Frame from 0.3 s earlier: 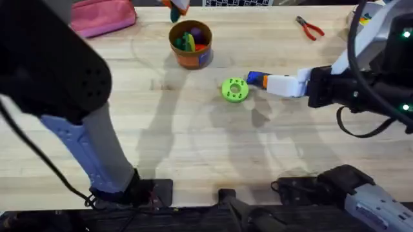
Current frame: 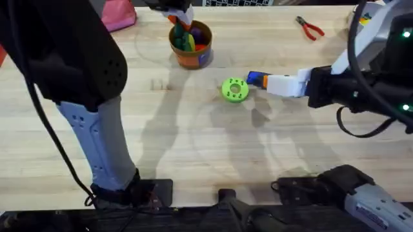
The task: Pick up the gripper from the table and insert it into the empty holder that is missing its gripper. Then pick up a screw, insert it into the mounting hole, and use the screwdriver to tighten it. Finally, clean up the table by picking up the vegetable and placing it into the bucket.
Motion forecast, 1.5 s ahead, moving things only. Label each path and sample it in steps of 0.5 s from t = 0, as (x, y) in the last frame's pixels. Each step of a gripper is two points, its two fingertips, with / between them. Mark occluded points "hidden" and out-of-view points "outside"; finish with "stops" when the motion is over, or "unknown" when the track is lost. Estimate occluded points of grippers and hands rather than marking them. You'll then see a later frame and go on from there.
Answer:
dark green toy cucumber: (179, 27) (177, 31) (178, 34) (178, 36)
left gripper: (176, 24)/(184, 30) (166, 26)/(197, 36) (160, 18)/(197, 30) (155, 21)/(198, 40)

